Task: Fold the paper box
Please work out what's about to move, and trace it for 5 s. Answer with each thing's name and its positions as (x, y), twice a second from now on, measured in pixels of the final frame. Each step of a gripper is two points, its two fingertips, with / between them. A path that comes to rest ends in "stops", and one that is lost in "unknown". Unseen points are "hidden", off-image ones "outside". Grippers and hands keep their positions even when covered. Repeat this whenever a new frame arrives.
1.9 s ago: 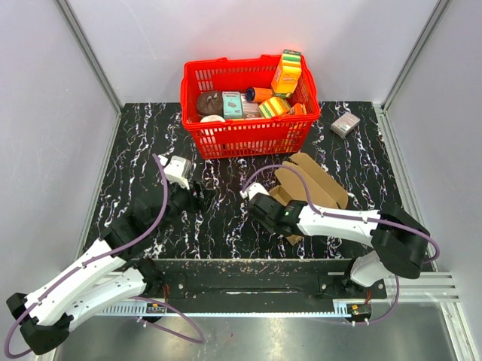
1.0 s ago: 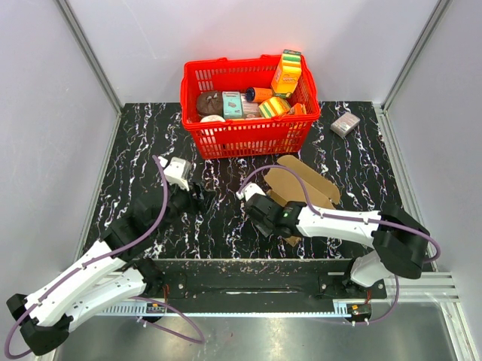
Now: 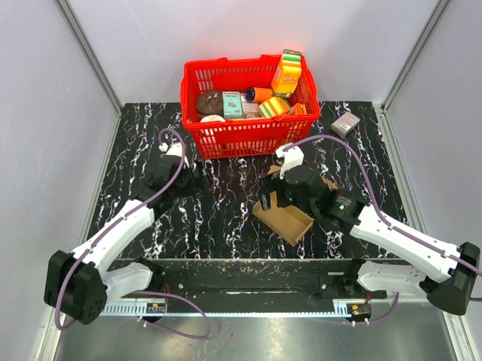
small clear plastic packet: hidden hidden hidden hidden hidden (199, 185) (208, 183) (259, 198) (283, 210) (279, 221) (279, 221)
left gripper: (206, 174)/(207, 191) (200, 178)/(200, 192) (195, 181)/(195, 193) (194, 183)/(194, 192) (193, 185)/(193, 191) (193, 186)/(193, 190) (203, 184)/(202, 189) (253, 199)/(251, 203) (279, 207)/(274, 210) (279, 212)/(267, 214) (250, 187)/(245, 200)
right gripper: (265, 210)/(265, 188) (269, 213)/(268, 191) (273, 215)/(271, 194) (273, 216)/(271, 195) (273, 217)/(271, 195) (274, 217)/(271, 196) (283, 213)/(276, 194) (303, 206)/(296, 184) (311, 209)/(303, 186) (311, 208)/(304, 185) (317, 184)/(321, 173)

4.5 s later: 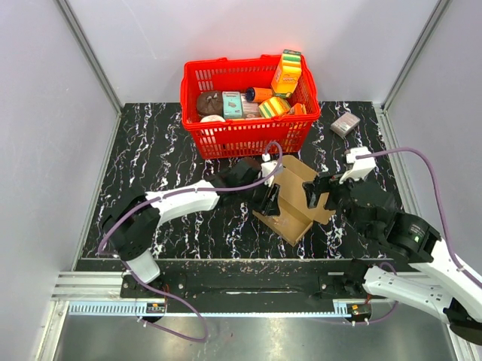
brown cardboard box: (296, 199) (296, 199) (296, 199) (296, 199) (296, 199) (296, 199) (296, 199) (296, 199) (293, 198) (286, 198) (271, 200)
small clear plastic packet: (279, 221) (279, 221) (279, 221) (279, 221) (279, 221) (279, 221) (279, 221) (279, 222) (278, 222) (274, 223) (266, 226)
left gripper: (279, 212)/(267, 214) (250, 187)/(245, 200) (237, 175)/(235, 193) (237, 176)/(235, 195) (236, 179)/(234, 197) (236, 178)/(234, 196) (247, 182)/(245, 198) (252, 190)/(248, 205) (252, 196)/(246, 210) (247, 203)/(241, 218) (239, 213)/(233, 228)
right gripper: (311, 208)/(304, 185) (317, 184)/(321, 173) (326, 166)/(337, 166) (337, 156)/(349, 164) (333, 163)/(344, 172) (305, 223)/(316, 230) (304, 236)/(314, 242) (301, 236)/(310, 242) (300, 236)/(308, 240) (297, 234)/(305, 237) (292, 231)/(299, 234)

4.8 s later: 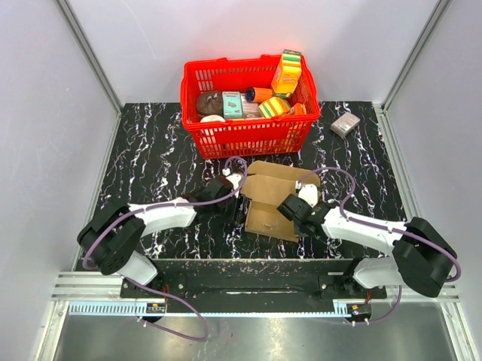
brown cardboard box: (279, 199) (263, 200) (257, 201) (257, 201) (257, 201) (257, 201) (259, 202) (258, 207) (257, 212) (258, 215) (260, 217)
small clear plastic packet: (270, 226) (260, 227) (256, 228) (256, 228) (256, 228) (256, 228) (257, 228) (256, 228) (254, 231) (254, 235) (258, 239)
left gripper: (244, 209)/(237, 224) (233, 217)/(228, 232) (227, 219)/(224, 235) (220, 212)/(219, 228) (191, 198)/(184, 207) (205, 185)/(197, 192) (215, 185)/(210, 190) (226, 189)/(214, 194) (224, 196)/(214, 201) (226, 199)/(214, 204) (228, 201)/(216, 206)
right gripper: (295, 233)/(303, 236) (287, 229)/(295, 231) (287, 224)/(294, 227) (296, 215)/(302, 223) (319, 178)/(325, 190) (306, 183)/(315, 185) (297, 185)/(307, 188) (289, 190)/(302, 194) (290, 198)/(302, 202) (290, 200)/(302, 207) (290, 199)/(303, 208)

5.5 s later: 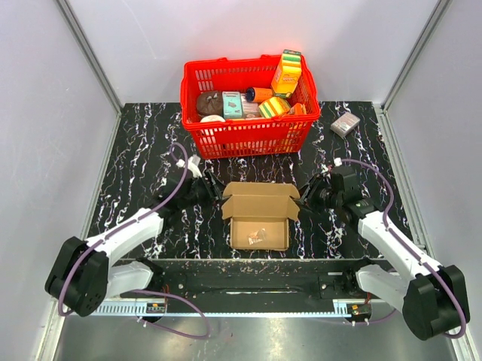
brown cardboard box: (260, 214) (261, 204) (261, 208) (259, 204) (259, 204) (259, 204) (259, 204) (260, 205) (259, 205) (258, 208) (258, 209)
left gripper: (230, 196)/(217, 202) (233, 185)/(221, 192) (228, 195)/(215, 201) (213, 194)/(204, 201) (212, 194)/(202, 201) (217, 197)/(205, 202) (225, 191)/(214, 202) (228, 191)/(218, 202) (228, 192)/(219, 202) stops
right gripper: (291, 197)/(304, 208) (293, 188)/(304, 198) (289, 187)/(304, 196) (306, 186)/(315, 190) (304, 189)/(313, 195) (306, 192)/(314, 200) (309, 195)/(315, 201) (295, 190)/(302, 202) (286, 183)/(292, 203) (284, 187)/(287, 205) (283, 187)/(286, 205)

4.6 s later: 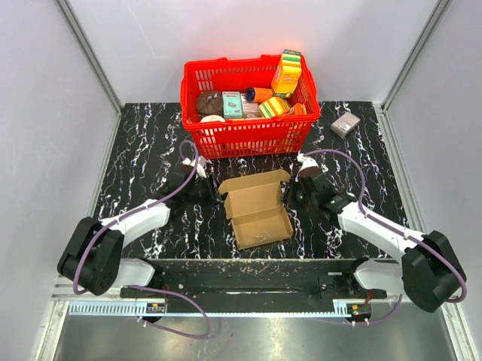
left gripper: (227, 194)/(217, 202) (226, 195)/(216, 203) (228, 193)/(217, 203) (227, 193)/(213, 202) (226, 193)/(211, 204) (222, 196)/(208, 207) (222, 198)/(208, 208) (225, 197)/(211, 207) (228, 196)/(215, 206) (233, 194)/(219, 204) (235, 193)/(223, 204)

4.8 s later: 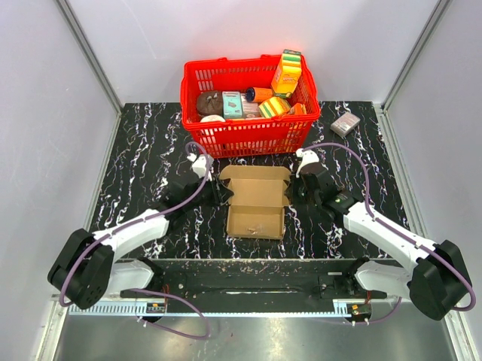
brown cardboard box: (256, 201) (258, 201) (259, 202) (259, 202) (258, 202) (258, 200) (257, 201) (254, 205) (250, 207) (249, 209) (247, 210)
small clear plastic packet: (255, 229) (256, 228) (256, 227) (254, 224) (253, 220) (251, 214) (248, 214) (247, 218) (243, 220) stops
left gripper: (234, 193)/(221, 204) (237, 192)/(227, 203) (242, 193)/(232, 203) (244, 193)/(234, 204) (246, 194)/(235, 205) (247, 192)/(235, 204) (243, 195)/(231, 208) (238, 201)/(226, 214) (230, 204)/(220, 218) (222, 207)/(215, 222) (221, 209)/(215, 225)
right gripper: (286, 184)/(289, 202) (288, 185)/(290, 202) (288, 185)/(291, 203) (288, 186)/(291, 204) (288, 186)/(291, 205) (289, 186)/(291, 205) (287, 187)/(290, 206) (284, 190)/(288, 210) (280, 195)/(285, 215) (279, 201)/(283, 220) (276, 205)/(280, 224)

